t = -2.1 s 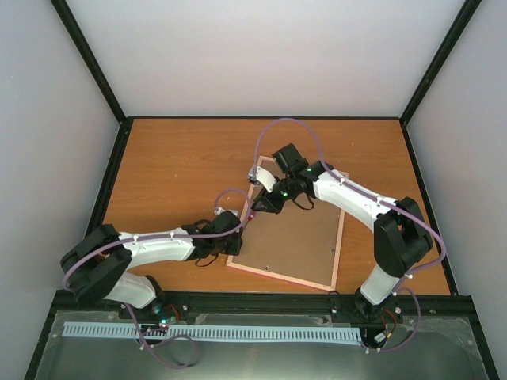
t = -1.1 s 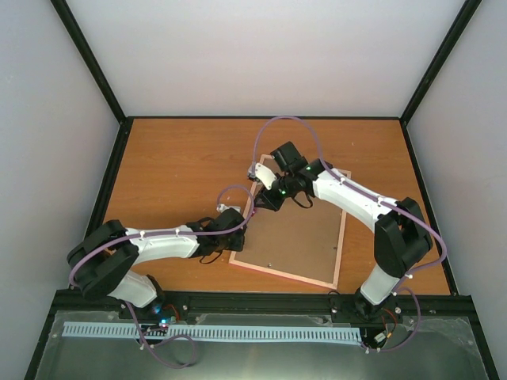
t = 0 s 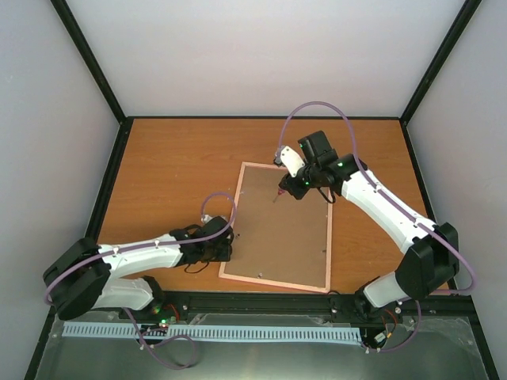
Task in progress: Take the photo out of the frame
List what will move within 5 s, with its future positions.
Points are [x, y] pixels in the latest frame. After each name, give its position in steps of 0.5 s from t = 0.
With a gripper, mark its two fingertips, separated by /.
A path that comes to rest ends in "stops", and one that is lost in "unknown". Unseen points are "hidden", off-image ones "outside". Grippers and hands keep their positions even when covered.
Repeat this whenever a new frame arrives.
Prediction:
pink-handled screwdriver: [281, 192] [278, 192] [271, 183] [261, 181] [250, 183] [242, 184] [240, 184] [246, 182] [279, 175] [311, 169] [316, 163]
robot's left gripper: [221, 250]/[231, 250] [216, 212]/[230, 210] [229, 210]/[239, 210] [231, 212]/[234, 212] [228, 215]/[231, 215] [226, 216]/[229, 216] [226, 216]/[229, 216] [226, 216]/[229, 216] [226, 216]/[229, 216] [219, 204]/[231, 204] [227, 204]/[240, 205]
robot's right gripper: [281, 185]/[285, 181] [279, 185]/[283, 180] [273, 176]/[276, 171] [261, 172]/[264, 168] [245, 175]/[248, 170] [241, 179]/[243, 175] [239, 179]/[241, 175] [238, 176]/[241, 172] [252, 171]/[256, 167] [310, 162]/[315, 159] [335, 151]/[340, 147]

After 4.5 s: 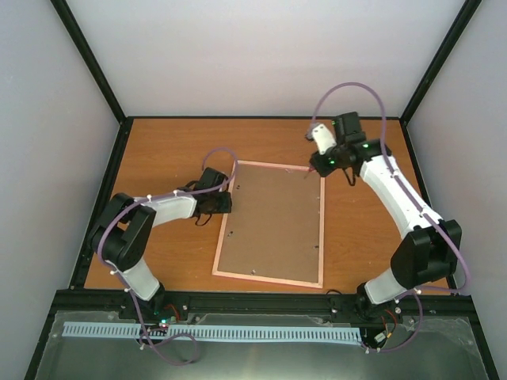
pink-edged picture frame: [274, 220] [274, 220] [274, 220] [274, 220] [274, 220] [274, 219] [277, 213] [284, 211] [291, 211] [291, 218] [291, 218]
pink-handled screwdriver: [311, 169] [316, 163] [320, 158] [324, 157] [325, 160] [328, 164] [333, 172] [341, 183] [338, 181] [330, 179] [276, 185]
robot's left gripper: [219, 204]/[231, 203] [228, 205]/[241, 206] [247, 261]/[255, 264] [233, 280]/[246, 283] [232, 280]/[245, 282] [223, 278]/[238, 279] [208, 245]/[223, 242] [213, 217]/[221, 216] [227, 197]/[231, 198] [213, 179]/[228, 179] [218, 218]/[230, 217]
robot's right gripper: [311, 162]/[316, 159] [335, 150]/[340, 147] [324, 145]/[328, 142] [323, 152]/[327, 149] [325, 157]/[329, 154] [327, 161]/[331, 158] [332, 169]/[336, 165] [340, 181]/[344, 177] [337, 178]/[341, 174] [331, 172]/[335, 168] [276, 179]/[279, 175]

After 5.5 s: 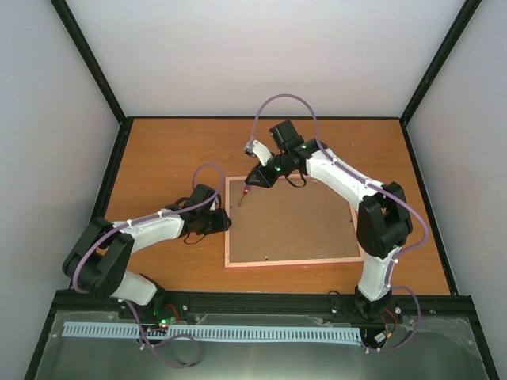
pink-edged picture frame: [291, 218] [291, 218] [291, 218] [291, 218] [291, 218] [282, 214] [280, 213] [280, 213] [280, 213] [280, 215] [279, 217]
pink-handled screwdriver: [246, 191] [242, 190] [238, 191] [238, 191] [250, 184] [300, 162] [327, 154] [330, 157] [330, 163] [331, 179] [331, 197]
robot's left gripper: [222, 225]/[231, 223] [227, 225]/[231, 223] [227, 224]/[230, 223] [226, 224]/[230, 223] [226, 224]/[230, 223] [214, 213]/[223, 211] [234, 208]/[241, 208] [240, 267]/[243, 268] [227, 264]/[238, 264] [216, 231]/[228, 228] [222, 191]/[233, 187]
robot's right gripper: [246, 182]/[249, 179] [240, 182]/[243, 179] [237, 184]/[240, 181] [237, 182]/[240, 179] [248, 175]/[252, 172] [295, 154]/[299, 151] [329, 145]/[334, 142] [327, 151]/[331, 148] [328, 159]/[332, 155] [331, 173]/[335, 169] [333, 191]/[336, 187]

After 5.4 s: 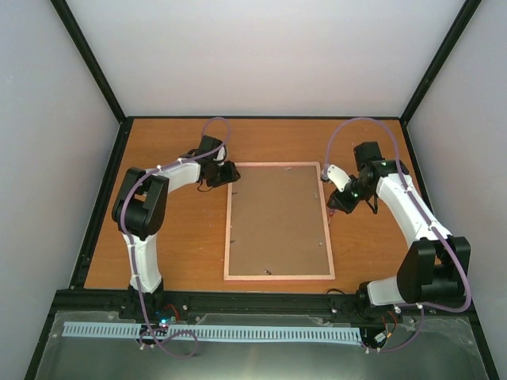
pink-handled screwdriver: [332, 212] [316, 201] [299, 186] [274, 176] [254, 174] [246, 178] [243, 179] [243, 178] [242, 178] [242, 176] [252, 177]
robot's left gripper: [229, 180]/[240, 177] [225, 172]/[237, 169] [221, 210]/[231, 209] [222, 215]/[230, 214] [225, 215]/[231, 214] stops
robot's right gripper: [328, 205]/[331, 201] [330, 197]/[334, 193] [320, 173]/[324, 168] [271, 170]/[274, 165] [253, 166]/[255, 162] [245, 171]/[248, 167] [243, 171]/[246, 169] [243, 170]/[246, 167] [240, 173]/[243, 170] [242, 167]/[246, 164] [252, 170]/[256, 167]

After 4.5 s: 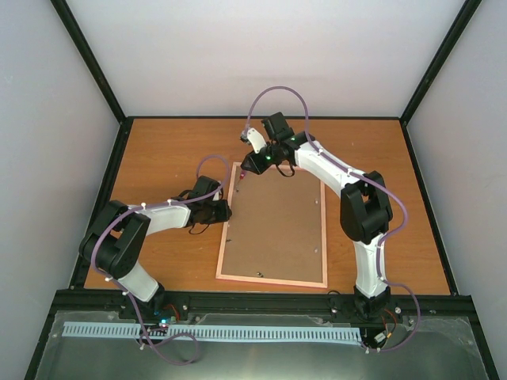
pink-edged picture frame: [275, 221] [275, 221] [276, 220] [276, 220] [276, 220] [277, 219] [280, 215] [281, 212] stops
pink-handled screwdriver: [242, 176] [252, 177] [275, 175] [274, 194] [272, 214] [269, 225] [257, 228] [250, 220] [247, 217] [246, 213] [251, 204]
robot's left gripper: [227, 214]/[231, 214] [227, 214]/[231, 214] [220, 207]/[231, 205] [219, 237]/[228, 236] [219, 251]/[226, 250] [222, 251]/[226, 251] [226, 246]/[230, 246] [228, 242]/[231, 241] stops
robot's right gripper: [242, 167]/[245, 164] [252, 170]/[255, 167] [277, 168]/[281, 165] [278, 212]/[279, 208] [276, 215]/[277, 211] [276, 217]/[277, 213] [261, 221]/[262, 217] [251, 214]/[253, 210] [248, 211]/[250, 207] [248, 208]/[250, 204] [251, 196]/[255, 192]

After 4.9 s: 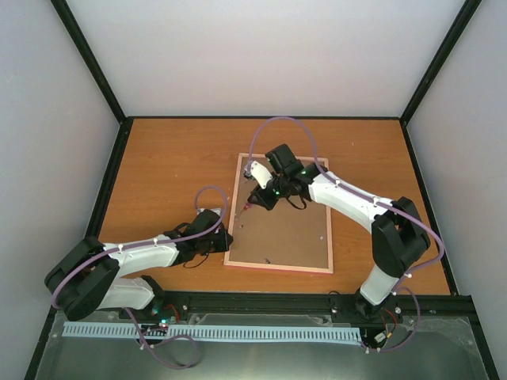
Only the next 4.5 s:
pink-edged picture frame: [281, 211] [281, 211] [278, 208] [278, 208] [278, 208] [278, 211] [279, 215] [280, 220] stops
pink-handled screwdriver: [248, 206] [272, 190] [331, 153] [332, 144] [329, 145] [334, 156] [343, 180] [352, 205] [328, 188] [258, 189]
robot's left gripper: [228, 240]/[231, 240] [228, 240]/[231, 240] [217, 219]/[230, 218] [242, 238]/[251, 240] [242, 270]/[253, 274] [229, 264]/[245, 265] [209, 241]/[223, 237] [212, 224]/[224, 222] [211, 210]/[226, 206] [212, 242]/[223, 240]
robot's right gripper: [250, 200]/[253, 196] [272, 184]/[276, 181] [334, 147]/[338, 145] [334, 139]/[339, 137] [330, 139]/[333, 137] [332, 150]/[336, 147] [341, 175]/[344, 172] [348, 202]/[351, 197] [330, 181]/[333, 177] [255, 183]/[257, 179]

